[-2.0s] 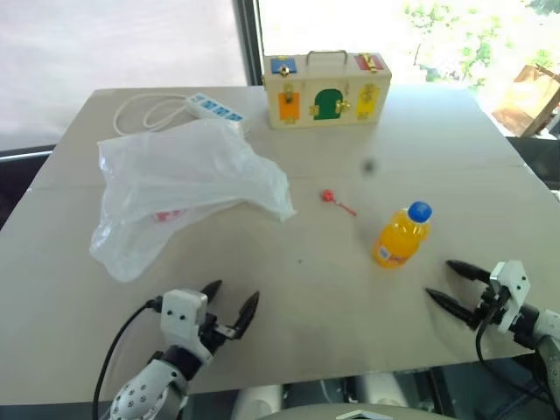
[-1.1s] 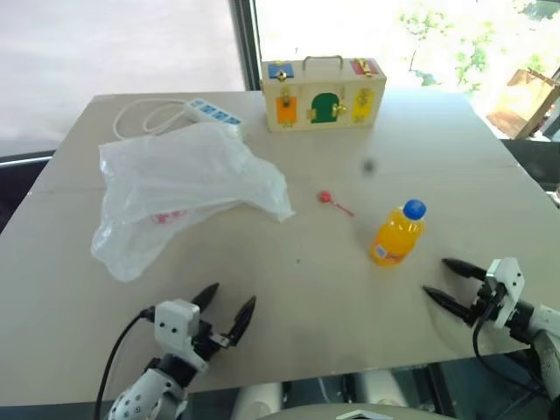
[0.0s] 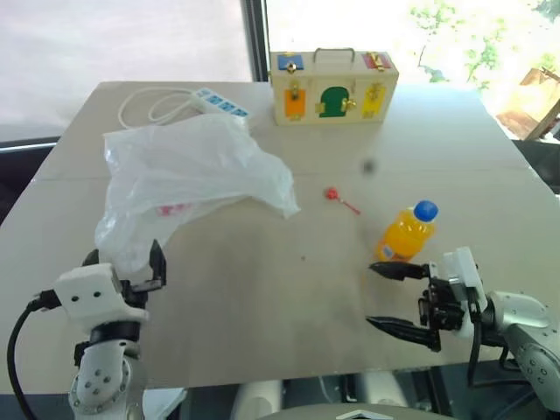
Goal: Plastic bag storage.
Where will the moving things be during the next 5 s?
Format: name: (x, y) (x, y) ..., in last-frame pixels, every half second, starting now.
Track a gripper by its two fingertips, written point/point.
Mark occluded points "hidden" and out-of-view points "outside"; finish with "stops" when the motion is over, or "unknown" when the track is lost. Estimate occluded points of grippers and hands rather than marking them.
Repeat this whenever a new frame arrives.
white plastic bag: (179, 186) (185, 178) (188, 178) (200, 172) (204, 172) (235, 168) (248, 184) (236, 196) (222, 194) (210, 185) (209, 180)
orange soda bottle: (403, 234) (403, 234) (403, 234) (403, 234) (405, 234) (328, 199) (299, 186) (285, 179) (277, 180) stops
left gripper: (96, 249)/(155, 240) (101, 255)/(135, 242) (130, 250)/(137, 246) (172, 242)/(178, 236) (188, 241)/(195, 235) (277, 210)/(284, 206) (306, 248)/(314, 246) (301, 268)/(309, 268) (254, 245)/(261, 243) (169, 213)/(175, 208) (141, 203)/(146, 199)
right gripper: (366, 318)/(368, 266) (361, 312)/(367, 262) (379, 322)/(386, 278) (396, 266)/(418, 239) (383, 251)/(409, 235) (308, 215)/(326, 207) (284, 199)/(293, 188) (278, 197)/(281, 175) (279, 191)/(282, 173) (284, 187)/(297, 177) (307, 199)/(321, 183)

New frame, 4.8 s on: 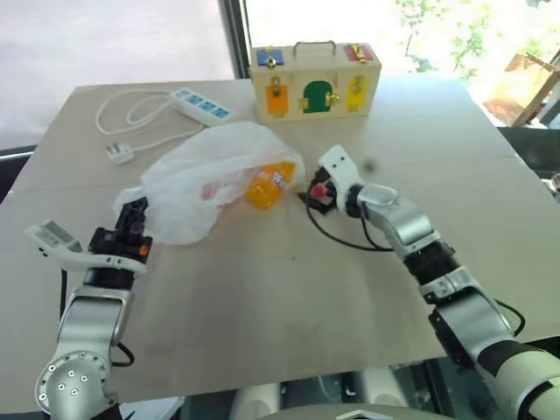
white plastic bag: (207, 180) (212, 180) (213, 182) (213, 183) (210, 183) (213, 182) (209, 182) (206, 184) (204, 184) (215, 163) (225, 142)
orange soda bottle: (275, 179) (275, 179) (275, 179) (275, 179) (275, 179) (275, 179) (275, 179) (272, 178) (271, 178) (276, 167) (281, 155)
red lollipop: (331, 198) (331, 198) (291, 181) (240, 182) (227, 184) (220, 199) (213, 198) (212, 199) (210, 199) hidden hidden
left gripper: (140, 201)/(145, 197) (142, 207)/(147, 203) (161, 209)/(167, 205) (195, 212)/(200, 208) (199, 211)/(204, 207) (194, 208)/(200, 205) (166, 206)/(172, 202) (173, 207)/(178, 203) (170, 208)/(175, 205) (150, 164)/(156, 161) (130, 121)/(136, 116)
right gripper: (297, 194)/(312, 177) (321, 207)/(336, 192) (292, 190)/(300, 182) (247, 190)/(251, 185) (220, 184)/(224, 180) (214, 192)/(233, 171) (305, 181)/(326, 160) (272, 176)/(296, 169) (289, 176)/(294, 172) (316, 136)/(321, 133) (343, 96)/(347, 93)

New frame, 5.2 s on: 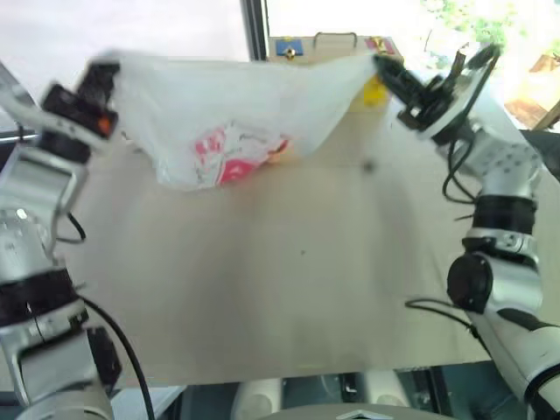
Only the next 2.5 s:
white plastic bag: (236, 115) (273, 90) (317, 74) (345, 118) (354, 183) (352, 203)
orange soda bottle: (282, 144) (317, 166) (366, 135) (367, 157) hidden hidden
left gripper: (112, 64)/(118, 60) (109, 0)/(115, 0) (171, 0)/(177, 0) (186, 66)/(190, 45) (210, 234)/(236, 236) (207, 276)/(242, 287)
right gripper: (372, 58)/(377, 55) (427, 0)/(432, 0) (473, 0)/(479, 0) (457, 71)/(480, 45) (423, 258)/(451, 234) (420, 292)/(442, 265)

